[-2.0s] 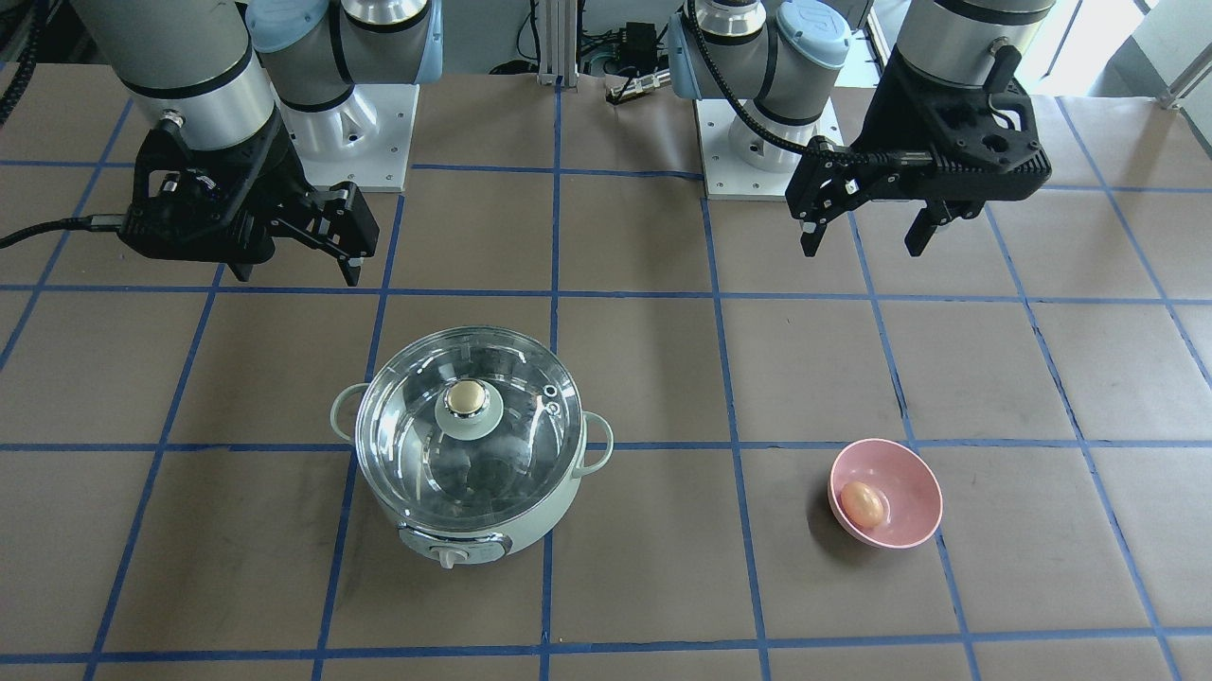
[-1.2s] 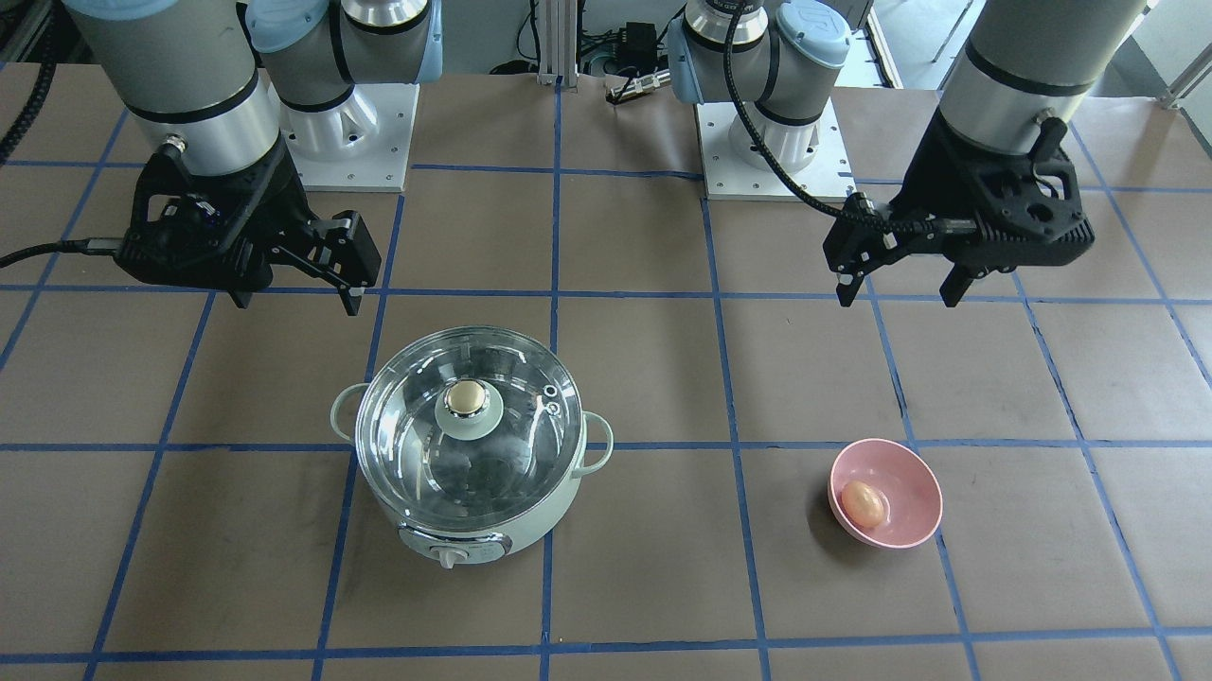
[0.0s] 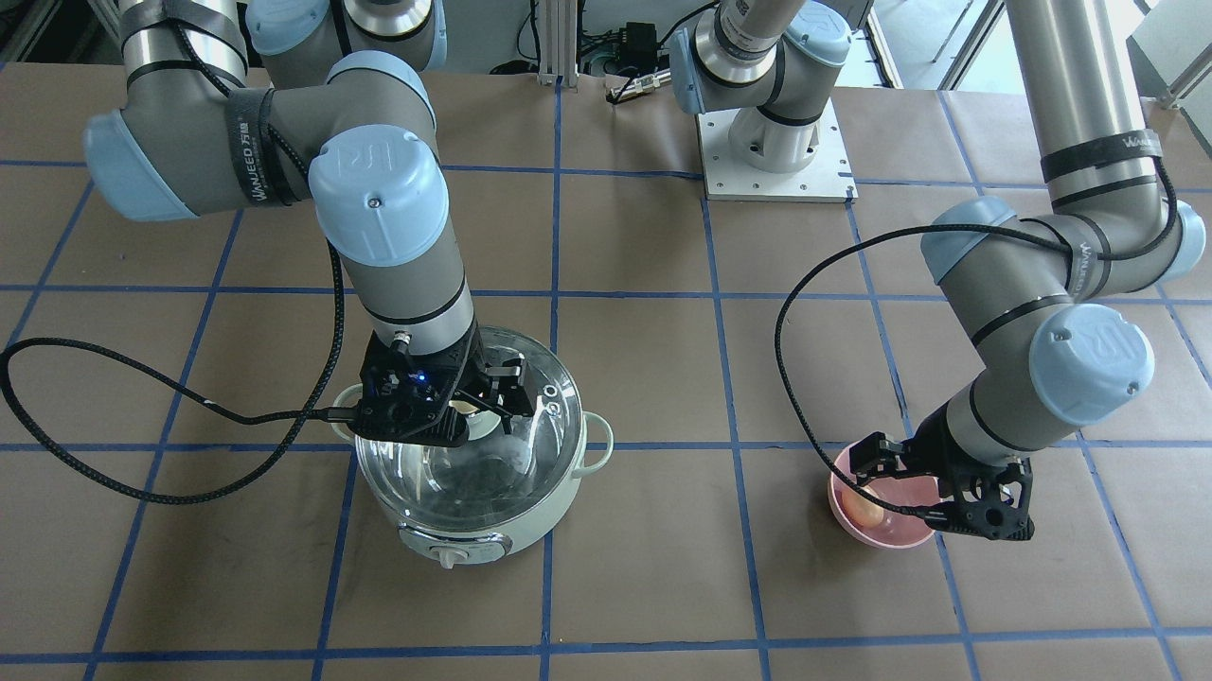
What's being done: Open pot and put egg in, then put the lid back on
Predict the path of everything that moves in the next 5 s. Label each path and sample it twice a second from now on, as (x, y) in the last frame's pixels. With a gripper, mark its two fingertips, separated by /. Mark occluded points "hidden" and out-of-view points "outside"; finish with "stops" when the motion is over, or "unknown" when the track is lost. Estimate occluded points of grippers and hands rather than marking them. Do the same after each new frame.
glass pot lid: (470, 426) (471, 424) (472, 423) (471, 422) (353, 409) (236, 397) (140, 389) (66, 384) stops
brown egg: (862, 503) (862, 503) (862, 503) (862, 503) (867, 505) (872, 506) (887, 506) (902, 502) (815, 475) (727, 448) (641, 436)
robot's left gripper: (938, 488)/(863, 478) (936, 494)/(863, 486) (930, 491)/(859, 484) (911, 485)/(845, 477) (902, 484)/(839, 477) (901, 492)/(845, 485) (894, 495)/(862, 492) (922, 490)/(888, 487) (896, 441)/(859, 440) (774, 429)/(734, 427) (638, 406)/(597, 402)
robot's right gripper: (507, 430)/(422, 422) (504, 423)/(425, 415) (489, 423)/(444, 418) (496, 418)/(454, 415) (438, 406)/(392, 404) (256, 385)/(207, 385) (124, 379)/(75, 381) (64, 372)/(14, 375) (61, 375)/(11, 378) stops

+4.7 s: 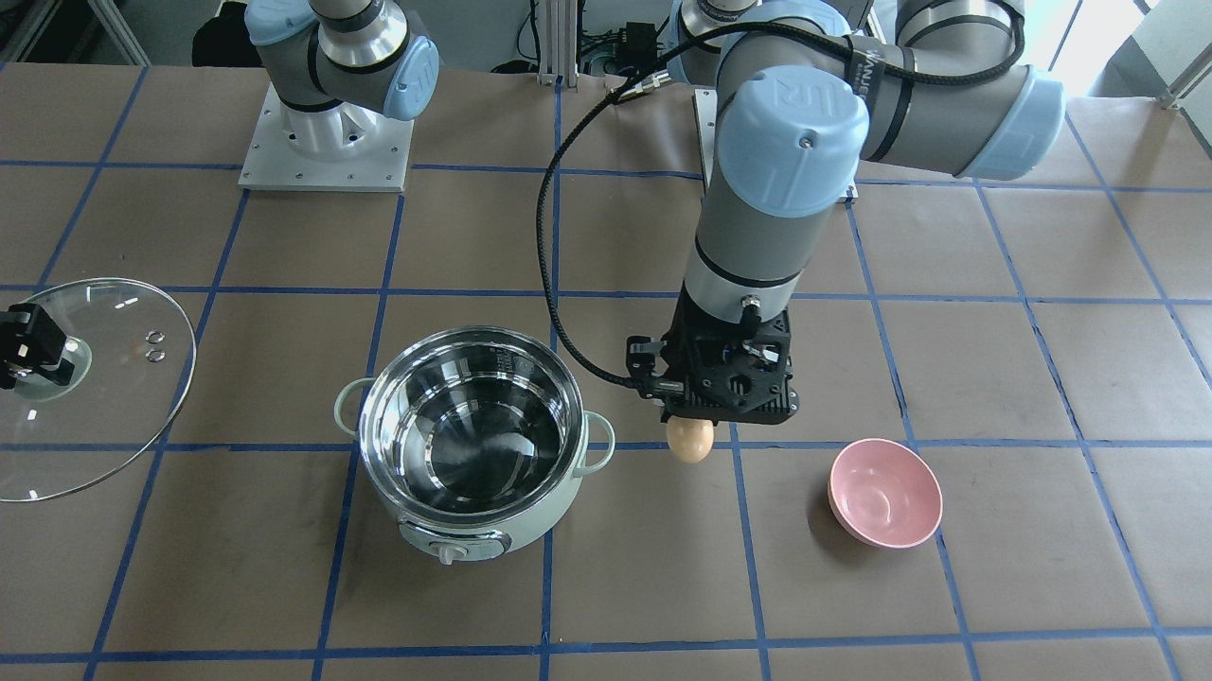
glass pot lid: (63, 390) (64, 392) (66, 394) (68, 395) (70, 397) (72, 400) (74, 401) (72, 405) (89, 409) (151, 409) (232, 406)
brown egg: (689, 437) (605, 435) (522, 433) (507, 443) (496, 450) (488, 456) (485, 458) (467, 456) (445, 453) (427, 452) (415, 450)
robot's left gripper: (709, 419)/(668, 416) (594, 408)/(554, 404) (547, 418)/(508, 413) (529, 425)/(493, 421) (516, 429)/(481, 425) (510, 438)/(477, 434) (509, 438)/(475, 435) (516, 430)/(449, 421) (519, 410)/(440, 398) (583, 387)/(495, 374) (777, 427)/(681, 422)
robot's right gripper: (63, 379)/(15, 382) (67, 382)/(19, 385) (70, 384)/(22, 387) (71, 386)/(24, 389) (76, 390)/(29, 393) (81, 392)/(34, 395) (82, 393)/(36, 396) (85, 396)/(39, 400) (77, 402)/(30, 405) (107, 401)/(58, 404) (277, 390)/(225, 395)

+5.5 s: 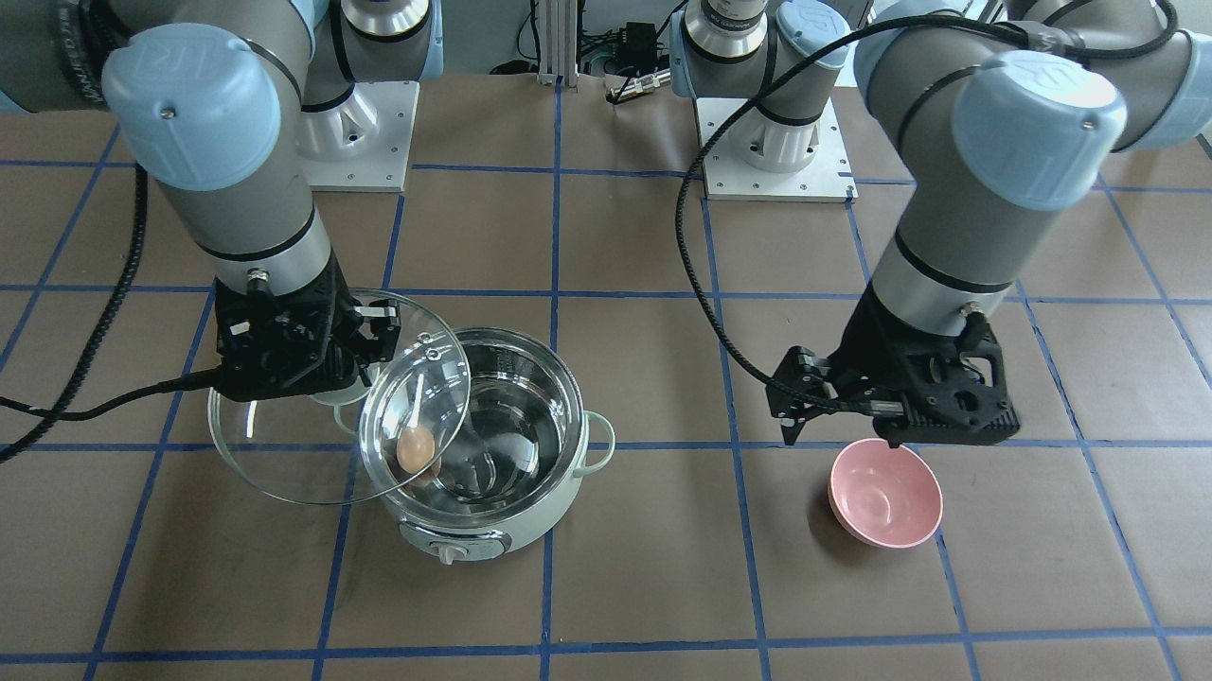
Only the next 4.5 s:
glass pot lid: (339, 397) (453, 407) (459, 411) (465, 416) stops
robot's left gripper: (927, 428)/(834, 427) (921, 293)/(828, 292) (863, 237)/(768, 232) stops
robot's right gripper: (400, 378)/(352, 386) (473, 383)/(429, 394) (490, 397)/(447, 409) (491, 404)/(449, 416) (493, 411)/(451, 423) (492, 412)/(450, 424) (493, 412)/(449, 425) (488, 390)/(401, 411) (268, 361)/(160, 358) (153, 332)/(44, 314)

